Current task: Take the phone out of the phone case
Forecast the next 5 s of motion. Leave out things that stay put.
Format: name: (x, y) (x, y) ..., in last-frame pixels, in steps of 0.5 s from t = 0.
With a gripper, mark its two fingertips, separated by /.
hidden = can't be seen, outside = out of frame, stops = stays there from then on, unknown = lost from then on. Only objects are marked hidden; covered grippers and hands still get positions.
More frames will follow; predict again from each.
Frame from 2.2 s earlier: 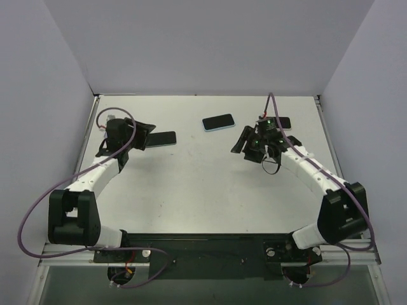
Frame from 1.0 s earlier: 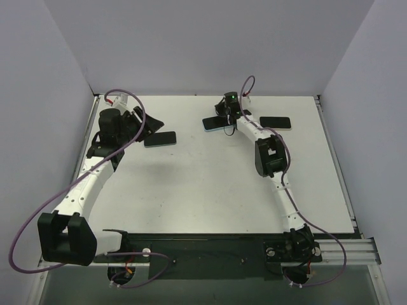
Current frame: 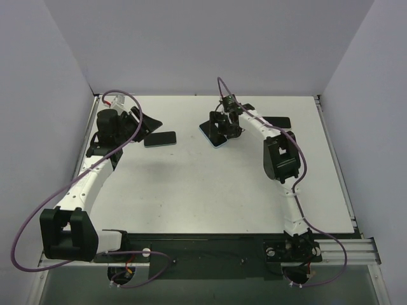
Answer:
black phone with purple edge: (214, 134) (216, 138) (219, 153) (218, 163) (220, 165) (218, 165) (210, 169) (205, 174) (206, 157) (207, 141) (207, 139)
light blue phone case: (214, 135) (216, 138) (219, 153) (218, 164) (220, 166) (218, 166) (210, 170) (204, 174) (206, 157) (206, 141) (207, 139)
robot's left gripper: (154, 128)/(161, 122) (154, 128)/(161, 121) (155, 127)/(161, 121) (155, 127)/(162, 121) (166, 133)/(171, 127) (186, 152)/(191, 143) (195, 158)/(201, 152) (203, 159)/(204, 158) (203, 130)/(204, 129) (195, 125)/(196, 125) (197, 126)/(197, 125)
robot's right gripper: (210, 137)/(225, 137) (211, 144)/(223, 140) (220, 168)/(233, 164) (209, 165)/(226, 159) (213, 165)/(226, 161) (215, 166)/(228, 164) (201, 170)/(214, 166) (200, 173)/(212, 168) (218, 164)/(232, 163) (211, 162)/(214, 162) (210, 156)/(210, 156)

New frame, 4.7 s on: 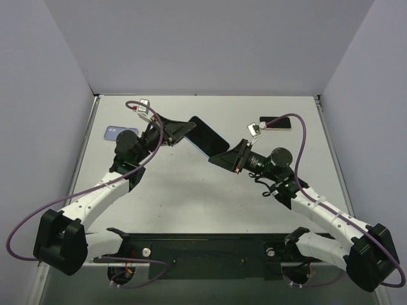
black phone with purple edge: (207, 137) (207, 140) (206, 141) (208, 142) (211, 142) (211, 142) (203, 150) (198, 160) (197, 161) (197, 163) (198, 169)
light blue phone case: (207, 138) (207, 140) (206, 142) (208, 142) (211, 142) (211, 142) (203, 150) (198, 160) (198, 161) (197, 162) (198, 168)
robot's left gripper: (195, 124)/(195, 123) (198, 127)/(198, 124) (204, 131)/(204, 130) (206, 132)/(206, 130) (209, 131)/(208, 129) (208, 131)/(207, 129) (206, 137)/(206, 136) (205, 149)/(204, 148) (204, 151)/(204, 150) (203, 152)/(202, 152) (204, 159)/(202, 160)
robot's right gripper: (210, 158)/(211, 158) (208, 157)/(208, 157) (206, 160)/(206, 160) (207, 168)/(208, 168) (211, 167)/(212, 166) (215, 166)/(215, 165) (218, 190)/(223, 181) (214, 181)/(215, 177) (207, 188)/(207, 187) (208, 188)/(208, 187) (208, 195)/(208, 193)

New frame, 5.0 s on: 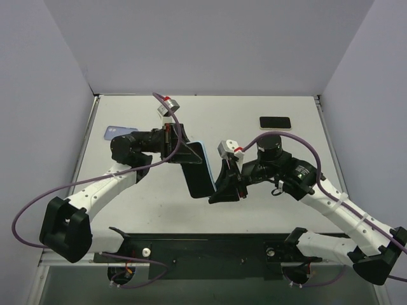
black phone with purple edge: (198, 170) (197, 171) (194, 176) (188, 164) (184, 153) (184, 154) (182, 152) (181, 149) (181, 148) (182, 145) (186, 139)
light blue phone case: (198, 169) (198, 171) (195, 175) (189, 164) (184, 153) (184, 154) (182, 153) (181, 150) (181, 148) (182, 145) (186, 140)
robot's left gripper: (205, 161)/(203, 161) (206, 166)/(204, 167) (211, 166)/(208, 167) (215, 159)/(213, 159) (195, 140)/(195, 139) (190, 143)/(190, 141) (186, 138)/(186, 136) (185, 135)/(184, 132) (184, 134)/(183, 131) (187, 131)/(188, 129) (182, 144)/(183, 140)
robot's right gripper: (208, 197)/(208, 195) (207, 201)/(206, 200) (205, 199)/(204, 197) (204, 189)/(208, 176) (216, 172)/(229, 168) (199, 163)/(203, 165) (197, 159)/(199, 162) (197, 159)/(199, 162) (194, 156)/(196, 160) (185, 151)/(185, 152) (191, 144)/(191, 144)

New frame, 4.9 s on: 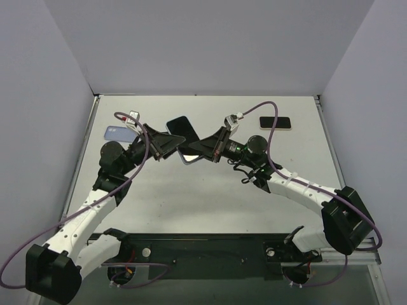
black phone with purple edge: (185, 140) (189, 133) (187, 135) (186, 140) (201, 154) (218, 165) (218, 167) (219, 168) (216, 168) (217, 163) (216, 160)
light blue phone case: (185, 140) (189, 135) (185, 138) (177, 138) (146, 148) (121, 162) (119, 156) (117, 151) stops
robot's left gripper: (184, 143)/(185, 137) (178, 147)/(182, 145) (184, 148)/(188, 146) (188, 144)/(189, 143) (151, 150)/(153, 148) (124, 160)/(124, 158) (121, 153)/(120, 149) (122, 156)/(119, 140) (130, 170)/(129, 152) (198, 167)/(204, 159) (215, 162)/(215, 160)
robot's right gripper: (190, 145)/(190, 145) (194, 140)/(194, 140) (195, 137)/(195, 137) (189, 145)/(189, 145) (210, 163)/(210, 163) (222, 172)/(222, 172) (223, 175)/(223, 175) (222, 174)/(222, 174) (220, 174)/(220, 174) (221, 169)/(221, 169) (220, 166)/(220, 167)

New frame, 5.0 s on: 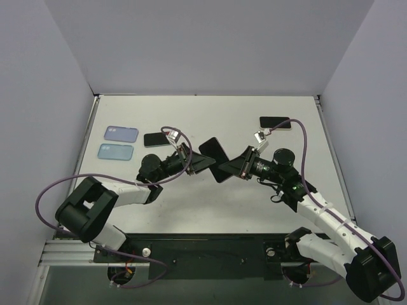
black phone with purple edge: (216, 160) (190, 163) (163, 165) (157, 159) (159, 153) stops
black phone in cream case: (275, 123) (275, 123) (275, 123) (275, 123) (275, 123) (275, 123) (275, 123) (275, 123) (275, 123) (274, 123) (264, 126)
robot's left gripper: (215, 162)/(215, 160) (199, 150)/(199, 149) (154, 166)/(154, 165) (157, 157)/(157, 155) (158, 158)/(157, 151) (159, 160)/(158, 147) (153, 171)/(155, 153) (180, 134)/(193, 128) (178, 139)/(192, 138) (175, 138)/(185, 132) (176, 136)/(184, 130)
robot's right gripper: (220, 167)/(220, 167) (227, 163)/(237, 168) (242, 163)/(253, 170) (244, 166)/(255, 172) (244, 166)/(255, 173) (244, 166)/(254, 173) (244, 167)/(254, 174) (261, 145)/(271, 157) (289, 105)/(295, 118) (295, 102)/(296, 115) (277, 114)/(277, 126)

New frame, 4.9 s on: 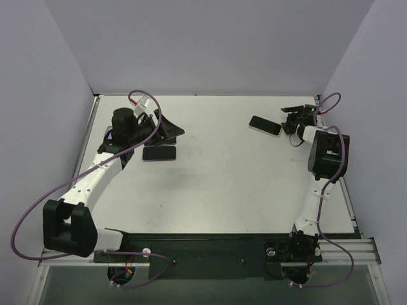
black phone in cream case: (265, 126) (259, 127) (253, 127) (252, 132) (253, 141) (254, 146) (247, 149) (233, 152) (220, 160) (213, 169) (214, 169)
robot's left gripper: (175, 136)/(184, 130) (177, 136)/(185, 130) (178, 136)/(185, 130) (179, 136)/(185, 130) (180, 135)/(186, 130) (179, 136)/(185, 130) (180, 137)/(185, 131) (189, 144)/(194, 137) (201, 157)/(207, 149) (208, 156)/(209, 155) (210, 152)/(211, 152)
robot's right gripper: (281, 110)/(281, 122) (254, 127)/(264, 136) (241, 135)/(259, 138) (240, 131)/(258, 134) (243, 139)/(256, 141) (244, 150)/(261, 153) (247, 148)/(259, 150) (240, 151)/(252, 154) (206, 165)/(218, 161) (208, 173)/(221, 166) (216, 168)/(229, 167)

